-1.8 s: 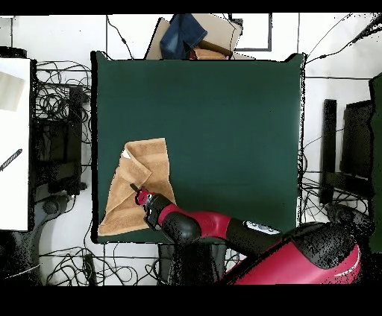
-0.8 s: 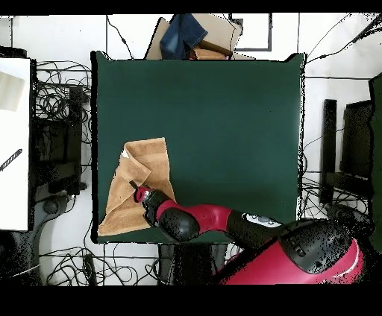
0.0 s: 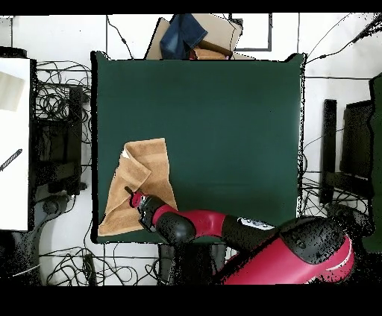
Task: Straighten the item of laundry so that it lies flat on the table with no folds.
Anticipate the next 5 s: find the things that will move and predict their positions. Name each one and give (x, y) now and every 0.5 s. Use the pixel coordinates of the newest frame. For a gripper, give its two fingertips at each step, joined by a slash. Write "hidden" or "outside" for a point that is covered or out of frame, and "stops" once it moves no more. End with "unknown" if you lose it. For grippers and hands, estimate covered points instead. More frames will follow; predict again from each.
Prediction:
gripper: (129, 186)/(137, 187) (122, 190)/(130, 192) (122, 189)/(131, 190) (124, 188)/(132, 190) (125, 187)/(133, 188) (124, 188)/(132, 189) (119, 187)/(127, 187) (118, 183)/(127, 183) (109, 185)/(119, 185) (102, 188)/(111, 188) (102, 188)/(111, 189)

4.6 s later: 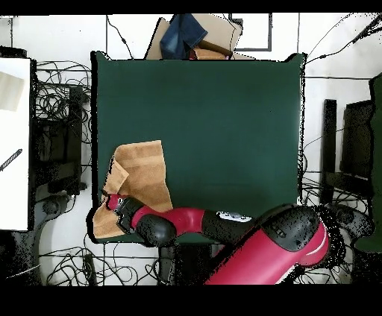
gripper: (101, 189)/(110, 189) (104, 187)/(112, 188) (103, 188)/(111, 188) (96, 187)/(105, 187) (86, 189)/(96, 189) (84, 194)/(94, 195) (106, 196)/(117, 198) (126, 193)/(137, 196) (134, 195)/(135, 195) (141, 194)/(141, 194) (145, 196)/(145, 196)

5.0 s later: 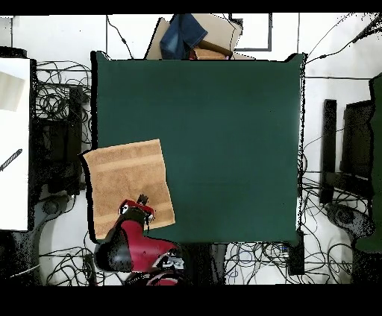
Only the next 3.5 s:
gripper: (145, 196)/(145, 196) (145, 196)/(145, 196) (161, 184)/(161, 184) (169, 173)/(169, 173) (161, 163)/(161, 163) (158, 161)/(158, 161) (164, 159)/(164, 159) (157, 160)/(157, 160)

